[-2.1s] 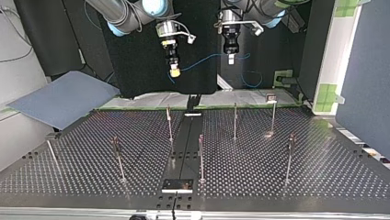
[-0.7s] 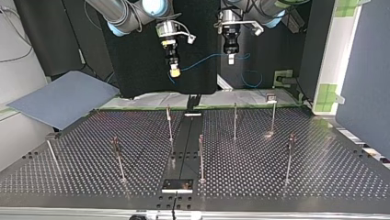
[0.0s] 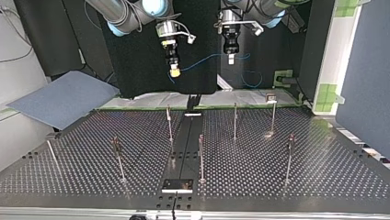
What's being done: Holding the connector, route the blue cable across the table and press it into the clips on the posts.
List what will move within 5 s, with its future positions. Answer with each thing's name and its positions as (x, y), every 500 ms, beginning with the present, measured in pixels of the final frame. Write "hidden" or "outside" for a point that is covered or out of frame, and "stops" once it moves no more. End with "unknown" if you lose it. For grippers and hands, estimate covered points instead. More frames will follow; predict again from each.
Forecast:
blue cable with connector: (225, 62) (225, 62) (225, 62) (225, 62) (225, 62) (226, 62) (226, 60) (227, 57) (230, 64) (234, 70) (242, 74)
robot's left gripper: (230, 62) (230, 62) (230, 62) (230, 62) (230, 62) (230, 63) (233, 58) (234, 56) (238, 63) (246, 74) (258, 76)
robot's right gripper: (175, 73) (175, 73) (175, 73) (175, 73) (175, 72) (175, 72) (175, 68) (175, 63) (180, 73) (187, 87) (198, 93)

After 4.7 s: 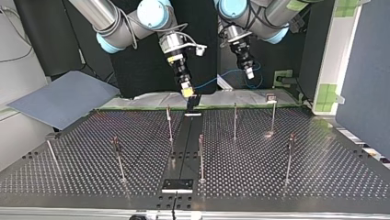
blue cable with connector: (236, 74) (246, 74) (251, 78) (261, 87) (270, 95) (277, 106) (280, 118) (281, 123) (282, 129) stops
robot's left gripper: (250, 77) (263, 74) (273, 79) (291, 88) (302, 97) (305, 107) (318, 128) (326, 139) (315, 144) (308, 151) (308, 149)
robot's right gripper: (188, 92) (203, 95) (211, 99) (219, 108) (228, 116) (235, 126) (233, 129) (234, 132) (237, 137) stops

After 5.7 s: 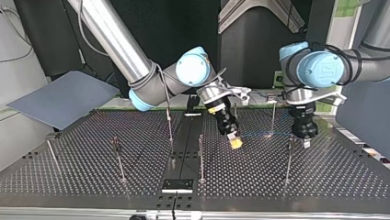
blue cable with connector: (280, 132) (281, 133) (282, 133) (282, 134) (283, 138) stops
robot's left gripper: (307, 145) (317, 151) (326, 160) (320, 159) (320, 156) (323, 147) (320, 122) (304, 117) (293, 118) (283, 126) (278, 136)
robot's right gripper: (236, 140) (231, 142) (229, 146) (226, 152) stops

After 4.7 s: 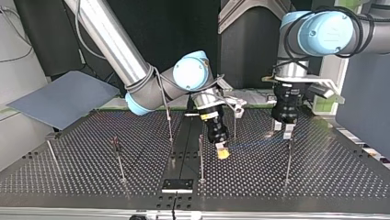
blue cable with connector: (284, 139) (284, 139) (284, 141) (284, 141) (281, 136) (272, 123) (264, 113) (261, 110) (260, 109) (259, 108) (256, 108)
robot's left gripper: (282, 132) (277, 139) (274, 150) (276, 150) (274, 139) (273, 123) (260, 107) (257, 107) (253, 104) stops
robot's right gripper: (224, 150) (225, 149) (224, 150) (224, 149) (222, 145) (218, 133) (214, 121) (211, 110) (212, 105) (212, 106) (205, 110)

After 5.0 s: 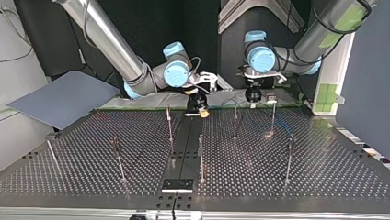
blue cable with connector: (256, 108) (254, 113) (250, 118) (250, 118) (250, 118) (250, 114) (250, 109) stops
robot's left gripper: (252, 107) (250, 114) (248, 121) (251, 128) (254, 124) (254, 108) (245, 100) (227, 98) (221, 109) (222, 113) (222, 119)
robot's right gripper: (205, 110) (201, 112) (196, 115) (191, 117) (189, 118) (187, 120) stops

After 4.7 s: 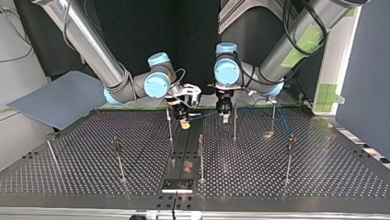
blue cable with connector: (250, 109) (250, 110) (250, 110) (250, 110) (248, 109) (246, 110) (246, 112) (248, 112) (249, 114) (247, 117) (246, 122)
robot's left gripper: (223, 118) (220, 119) (220, 119) (221, 118) (221, 118) (222, 121) (219, 123) (215, 125) (213, 130) (211, 142) (215, 148)
robot's right gripper: (187, 122) (187, 122) (188, 121) (187, 122) (182, 130) (171, 131) (166, 132) (163, 134) (164, 136) (161, 139) (156, 142)

